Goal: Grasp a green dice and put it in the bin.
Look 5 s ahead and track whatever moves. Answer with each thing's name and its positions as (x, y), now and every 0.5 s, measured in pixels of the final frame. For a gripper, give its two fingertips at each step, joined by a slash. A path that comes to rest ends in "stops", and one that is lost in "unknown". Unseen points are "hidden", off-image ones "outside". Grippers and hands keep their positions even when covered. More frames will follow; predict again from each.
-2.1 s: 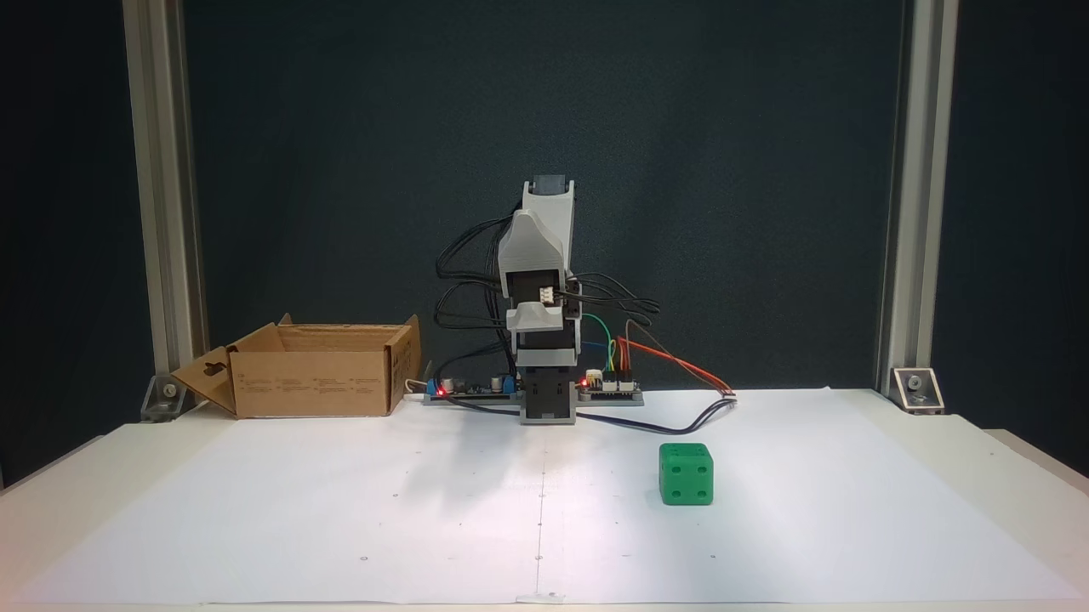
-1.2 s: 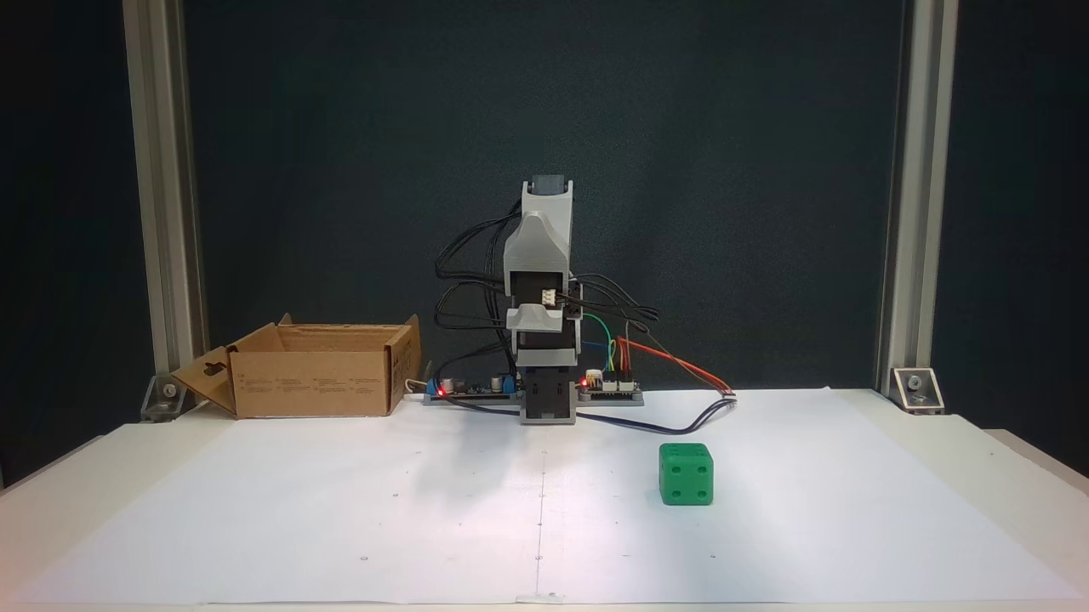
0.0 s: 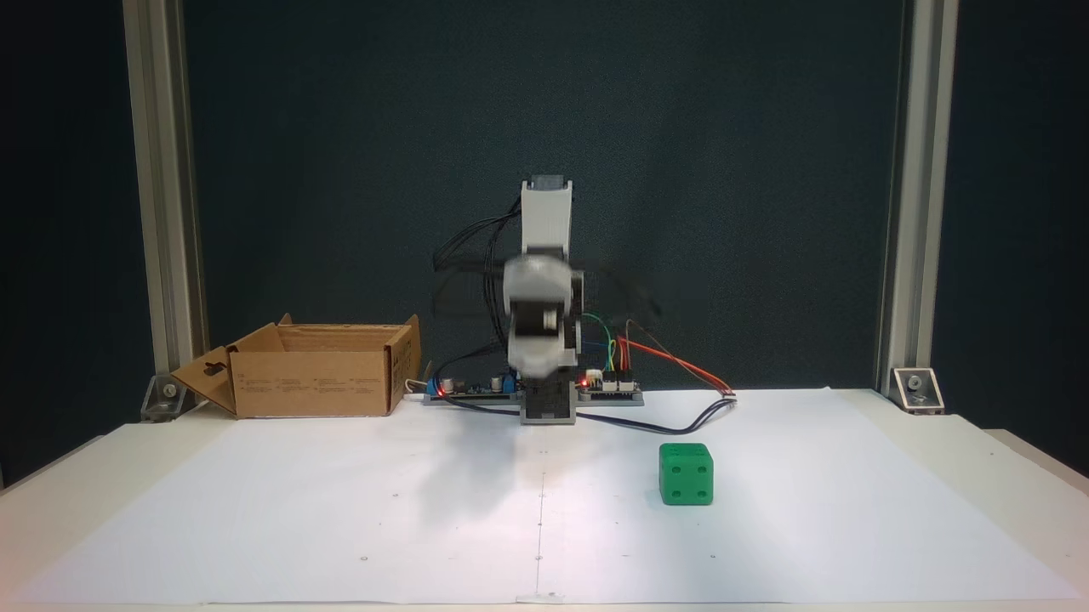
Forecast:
robot gripper: (536, 267)/(534, 362) (558, 282)/(556, 345) (618, 323)/(606, 334) (660, 312)/(640, 324) (672, 348)/(660, 345) (679, 374)/(666, 366) (691, 426)/(676, 410) (696, 464)/(681, 444) (685, 485)/(675, 459) (686, 498)/(675, 469) (688, 505)/(677, 473)

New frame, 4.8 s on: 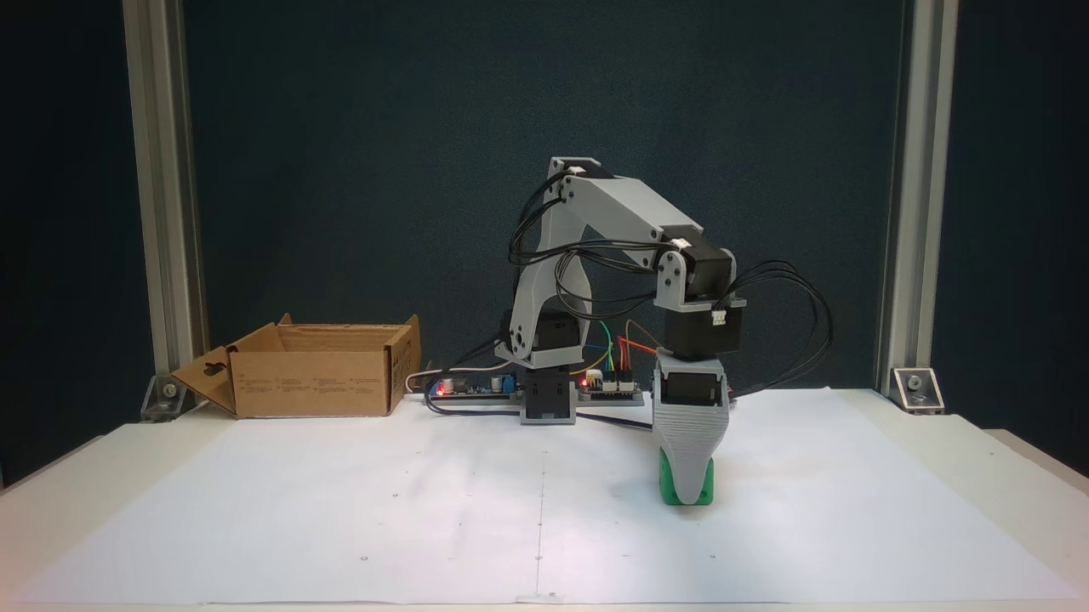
green dice: (686, 474) (686, 474) (684, 473) (619, 371) (521, 287) (354, 283) (337, 307) (339, 333) hidden hidden hidden
robot gripper: (689, 501)/(677, 471) (687, 510)/(677, 476) (684, 507)/(677, 476) (606, 392)/(625, 383) (493, 298)/(539, 309) (317, 285)/(370, 308) (306, 312)/(356, 324) (301, 338)/(354, 349) (246, 302)/(321, 334) (223, 234)/(280, 301) (403, 342)/(428, 369)

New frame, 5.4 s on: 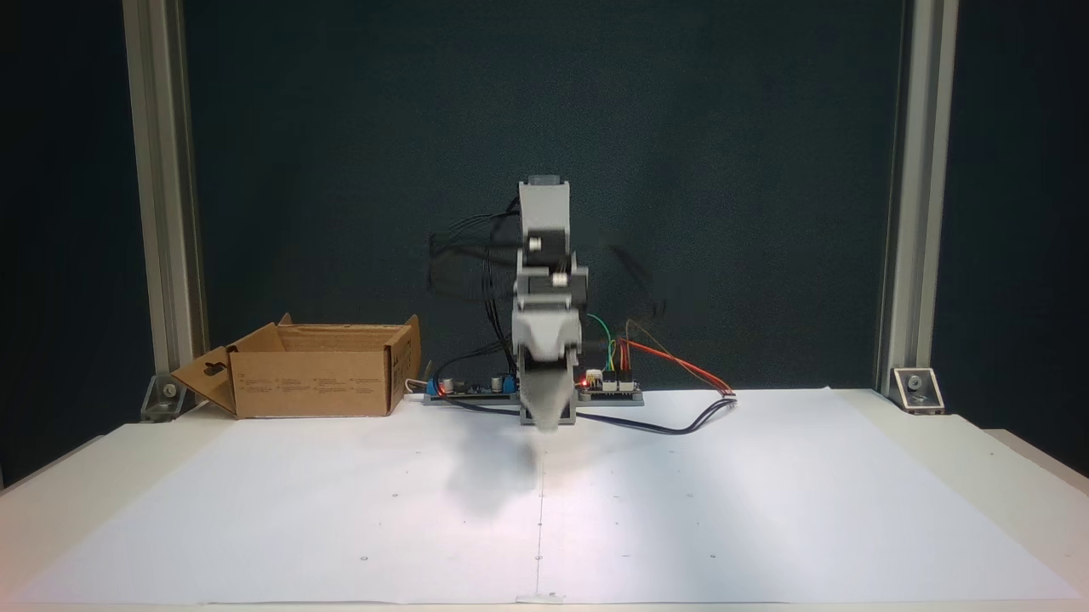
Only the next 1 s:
robot gripper: (546, 428)/(546, 423) (546, 296)/(546, 388) (546, 228)/(546, 326)

